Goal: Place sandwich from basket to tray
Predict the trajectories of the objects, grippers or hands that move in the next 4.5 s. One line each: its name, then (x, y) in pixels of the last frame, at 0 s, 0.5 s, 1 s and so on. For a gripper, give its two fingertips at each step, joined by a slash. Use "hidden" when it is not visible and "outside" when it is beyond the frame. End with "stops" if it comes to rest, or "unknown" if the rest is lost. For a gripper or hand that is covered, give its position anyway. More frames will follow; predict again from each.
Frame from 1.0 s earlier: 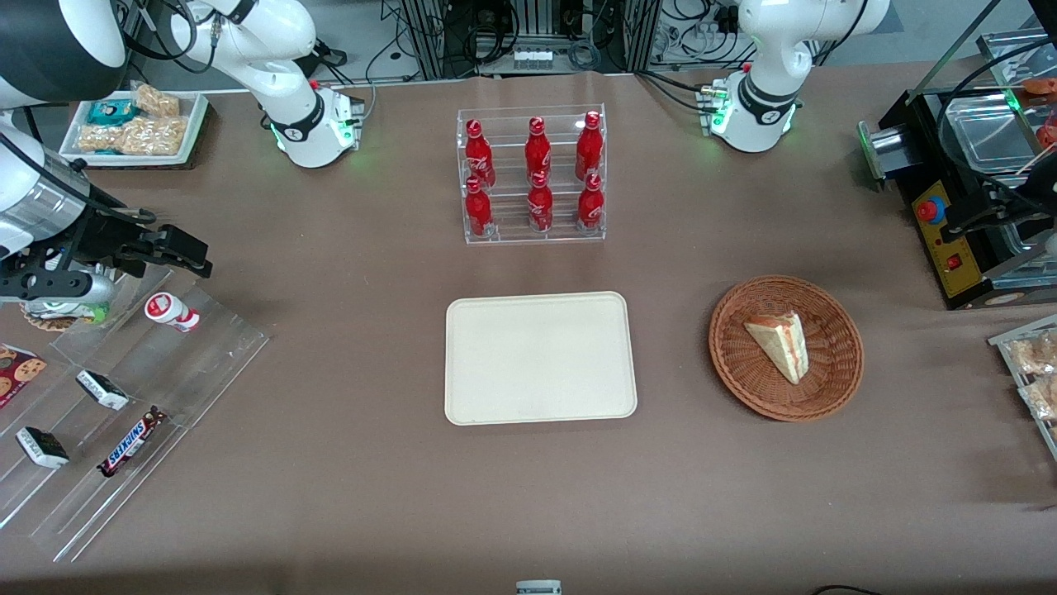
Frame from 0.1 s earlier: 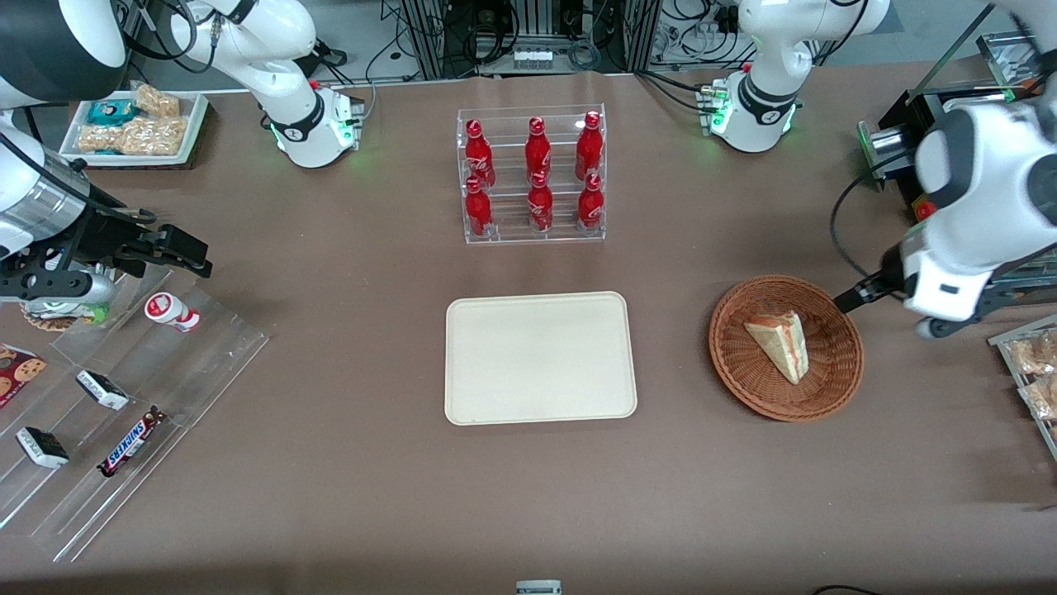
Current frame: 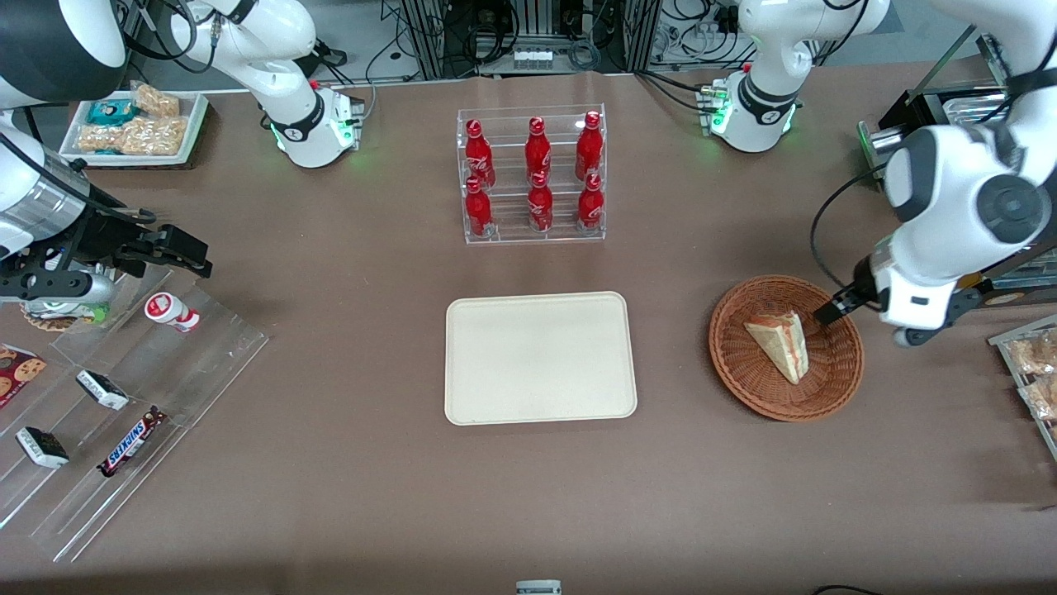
triangular sandwich: (781, 344) (781, 344) (783, 349) (750, 353) (617, 348) (555, 362) stops
right gripper: (869, 322)/(895, 307) (812, 351)/(838, 335) (791, 360)/(814, 344) (752, 362)/(776, 350) (603, 353)/(631, 352) (549, 364)/(576, 364) (585, 364)/(616, 360) (651, 356)/(684, 348) (872, 307)/(903, 294) outside

